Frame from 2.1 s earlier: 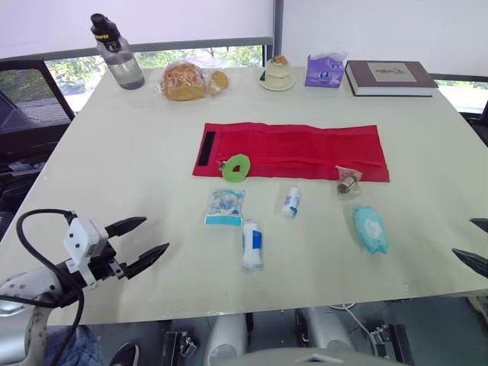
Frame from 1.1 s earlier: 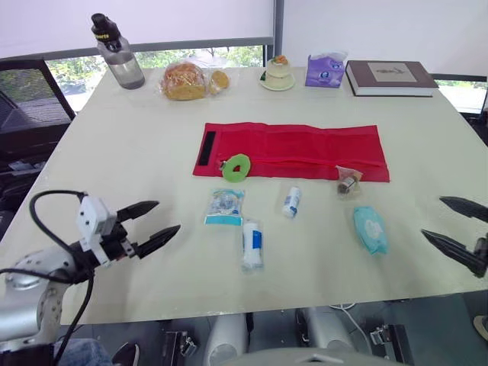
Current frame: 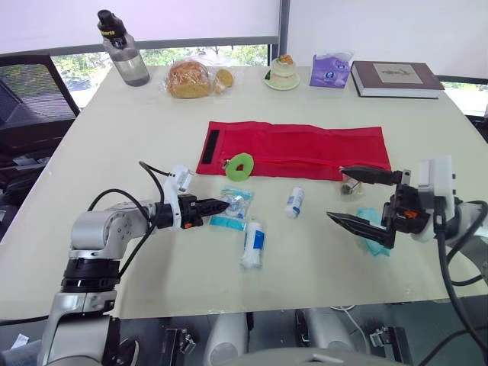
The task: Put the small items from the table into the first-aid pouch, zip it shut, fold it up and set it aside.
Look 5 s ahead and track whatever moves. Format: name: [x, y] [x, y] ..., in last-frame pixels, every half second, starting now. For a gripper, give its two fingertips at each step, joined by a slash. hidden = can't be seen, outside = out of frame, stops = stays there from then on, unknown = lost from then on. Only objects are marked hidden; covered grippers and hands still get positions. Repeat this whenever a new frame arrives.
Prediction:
clear packet with teal edges: [232, 208] [244, 178] [276, 131] [288, 129] [293, 133] [305, 135] [318, 137] [318, 139] [317, 138] [315, 137] [313, 137]
left gripper: [230, 204]/[228, 207] [240, 174]/[238, 178] [272, 127]/[269, 132] [282, 127]/[280, 132] [282, 131]/[279, 136] [257, 145]/[257, 149] [231, 159]/[236, 161] [230, 163]/[234, 165] [230, 159]/[235, 161] [234, 155]/[237, 157] [240, 150]/[242, 153]
right gripper: [339, 169]/[326, 213] [327, 155]/[308, 183] [299, 139]/[279, 146] [286, 132]/[283, 135] [296, 135]/[294, 138] [308, 137]/[306, 140] [320, 139]/[319, 143] [320, 140]/[319, 144] [319, 140]/[318, 143] stops

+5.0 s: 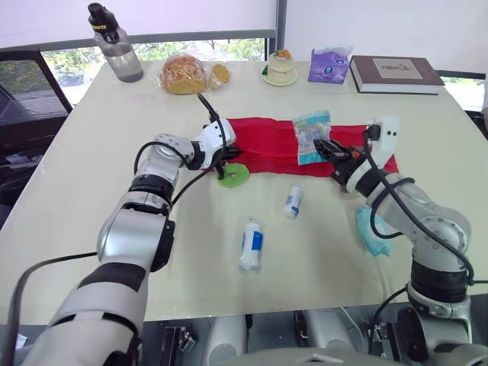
red first-aid pouch: [300, 148] [321, 153] [326, 152] [325, 150] [323, 147] [321, 153] [323, 148] [322, 149] stops
clear packet with teal edges: [313, 137] [294, 167] [281, 175] [274, 178] [269, 181] [274, 175] [271, 159] [271, 161] [270, 163] [272, 161] [267, 157]
left gripper: [240, 150]/[242, 153] [261, 158]/[263, 161] [267, 157]/[269, 159] [269, 154]/[271, 157] [270, 152]/[271, 155] [265, 159]/[268, 162] [272, 160]/[274, 163] [271, 161]/[274, 164] [272, 161]/[274, 164] [276, 161]/[278, 164] [276, 166]/[278, 169]
right gripper: [315, 139]/[314, 143] [296, 168]/[295, 172] [282, 175]/[281, 179] [276, 178]/[274, 181] [270, 180]/[268, 183] [275, 170]/[274, 173] [278, 159]/[275, 162] [281, 162]/[279, 165] [282, 166]/[279, 169] [273, 170]/[270, 174] [279, 164]/[276, 167]

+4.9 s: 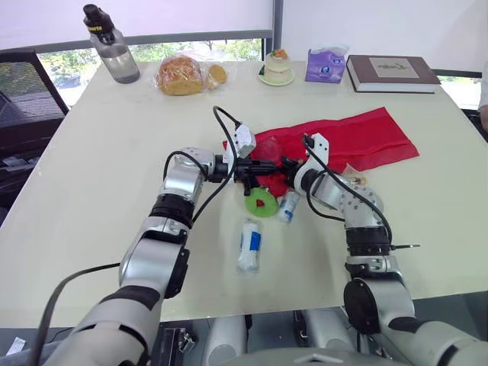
red first-aid pouch: [323, 152] [317, 153] [287, 156] [258, 160] [259, 160] [261, 160] [262, 160] [263, 160] [263, 160] [257, 161] [254, 165]
clear packet with teal edges: [269, 156] [260, 159] [228, 158] [197, 158] hidden hidden hidden hidden hidden hidden [192, 161]
left gripper: [278, 165]/[281, 169] [268, 167]/[270, 170] [233, 167]/[235, 170] [198, 166]/[201, 169] [224, 169]/[227, 172] [249, 173]/[253, 175] [259, 169]/[263, 171] [259, 163]/[263, 165] [258, 160]/[261, 162] [254, 162]/[257, 165] [251, 172]/[254, 175]
right gripper: [280, 163]/[278, 167] [274, 166]/[272, 169] [340, 170]/[331, 188] [406, 173]/[389, 207] [413, 167]/[390, 199] [419, 161]/[392, 191] [429, 164]/[398, 192] [437, 169]/[414, 208] [423, 174]/[413, 227] [328, 192]/[326, 240] [253, 217]/[264, 254]

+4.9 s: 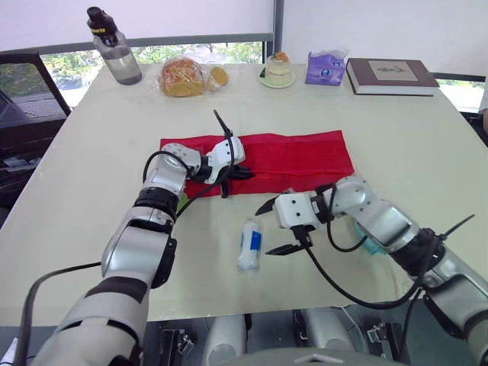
red first-aid pouch: [254, 165] [253, 165] [254, 165] [258, 165] [261, 165] [261, 165] [261, 165] [266, 165] [281, 167] [296, 169] [297, 168]
large white bandage roll: [252, 246] [249, 247] [277, 239] [351, 217] [410, 201] [412, 207] [412, 208] [393, 198] [347, 185] [301, 173] [295, 174]
left gripper: [252, 172]/[255, 175] [251, 172]/[254, 175] [252, 172]/[255, 175] [256, 172]/[259, 175] [260, 172]/[263, 175] [261, 172]/[264, 175] [260, 172]/[263, 174] [265, 170]/[268, 173] [280, 167]/[282, 171] [294, 165]/[297, 168] [297, 165]/[300, 169]
right gripper: [255, 215]/[265, 253] [247, 225]/[261, 257] [275, 226]/[287, 250] [356, 215]/[360, 228] [421, 206]/[416, 212] [425, 209]/[409, 222] [426, 209]/[409, 221] [404, 199]/[398, 205] [354, 183]/[349, 189] [304, 168]/[301, 173] [312, 173]/[310, 177]

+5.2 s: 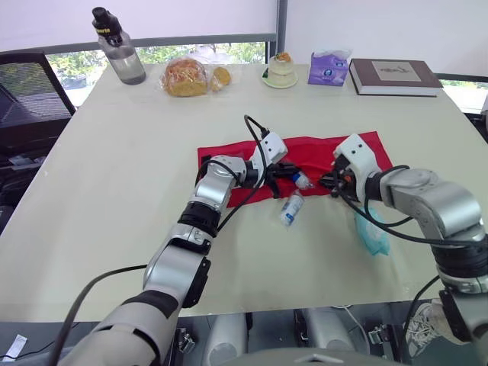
red first-aid pouch: [297, 168] [297, 168] [300, 169] [291, 167] [283, 165] [277, 163] [276, 162] [279, 162] [283, 162] [286, 163] [289, 165]
large white bandage roll: [297, 175] [290, 169] [284, 162] [277, 158] [269, 155] [264, 153] [263, 152] [267, 152] [270, 153] [274, 154] [277, 155]
small white bandage roll: [291, 209] [291, 209] [290, 210] [291, 210] [291, 210] [290, 210] [291, 210] [292, 211] [298, 214] [307, 217] [311, 202]
left gripper: [297, 166]/[300, 169] [299, 168]/[302, 171] [299, 165]/[301, 169] [290, 164]/[292, 167] [281, 162]/[284, 165] [276, 162]/[279, 165] [275, 163]/[278, 166] [279, 166]/[282, 168] [282, 167]/[285, 170] [284, 168]/[287, 171] [288, 169]/[291, 172]
right gripper: [322, 177]/[319, 181] [304, 178]/[302, 182] [290, 168]/[287, 172] [336, 171]/[333, 175] [398, 180]/[389, 197] [454, 192]/[437, 231] [418, 183]/[408, 225] [326, 179]/[328, 215] [302, 190]/[306, 215] [316, 201]/[315, 210] [332, 198]/[321, 215]

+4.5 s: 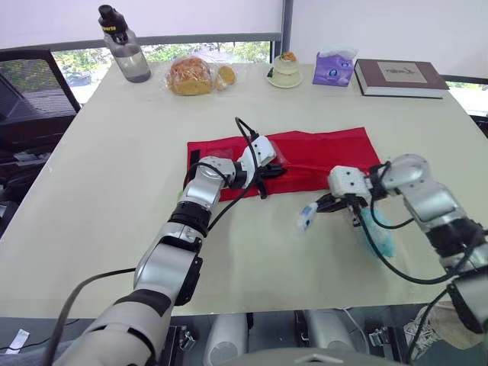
red first-aid pouch: [286, 163] [289, 165] [293, 166] [294, 167] [295, 167] [296, 168] stops
large white bandage roll: [274, 154] [277, 155] [280, 156] [281, 156] [282, 157] [283, 158] hidden hidden hidden hidden hidden
small white bandage roll: [307, 217] [311, 202] [314, 188] [315, 188] [315, 185] [311, 172] [301, 163] stops
left gripper: [284, 168]/[287, 171] [288, 169]/[291, 172] [291, 170]/[294, 173] [293, 170]/[296, 173] [293, 170]/[296, 173] [296, 171]/[299, 174] stops
right gripper: [316, 201]/[315, 210] [332, 198]/[321, 215] [347, 194]/[327, 220] [331, 189]/[318, 204] [323, 187]/[318, 192] [314, 170]/[310, 176] [303, 166]/[299, 170] [305, 168]/[301, 172] [313, 175]/[310, 178] [303, 168]/[300, 172] [309, 172]/[306, 175]

